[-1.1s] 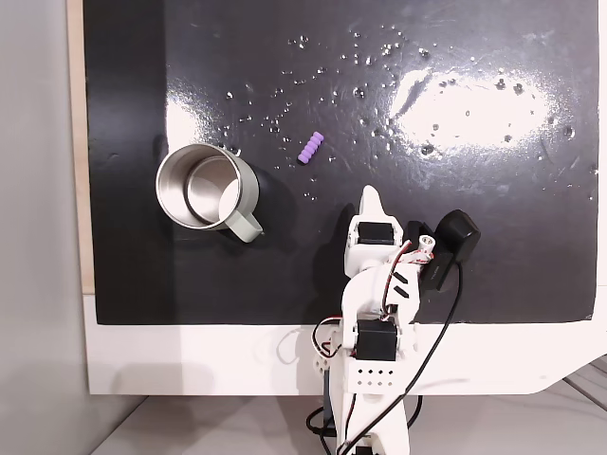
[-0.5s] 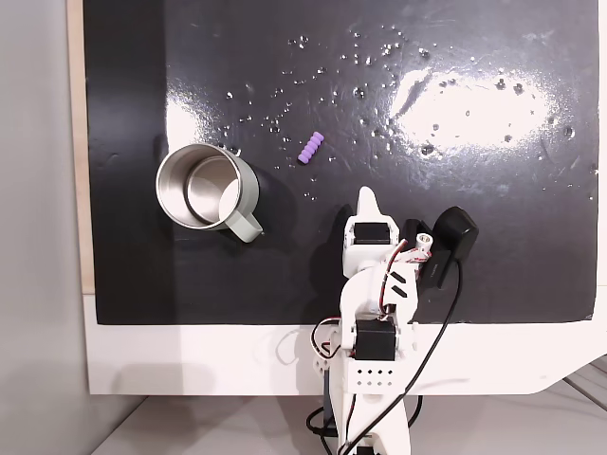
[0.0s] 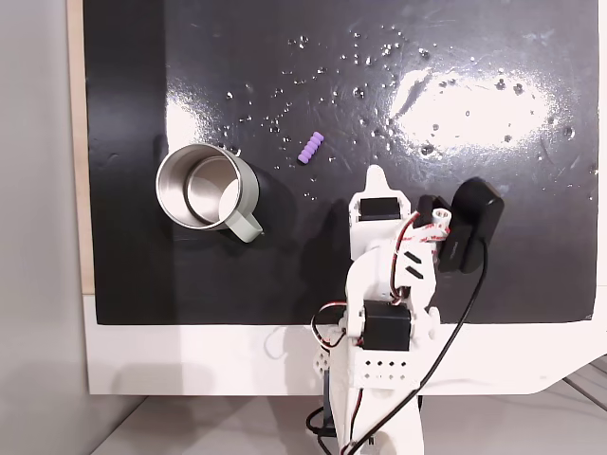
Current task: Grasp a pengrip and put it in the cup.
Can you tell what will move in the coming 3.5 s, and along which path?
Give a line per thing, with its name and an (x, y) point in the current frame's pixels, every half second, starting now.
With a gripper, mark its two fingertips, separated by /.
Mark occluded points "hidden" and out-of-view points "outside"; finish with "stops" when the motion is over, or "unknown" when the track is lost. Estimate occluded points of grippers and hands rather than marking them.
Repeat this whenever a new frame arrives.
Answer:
gripper: (378, 175)/(378, 174) (334, 152)/(334, 152) (328, 144)/(323, 134) (322, 153)/(308, 132) (321, 154)/(314, 143) (320, 154)/(319, 153) (309, 138)/(308, 138) (250, 165)/(250, 164)

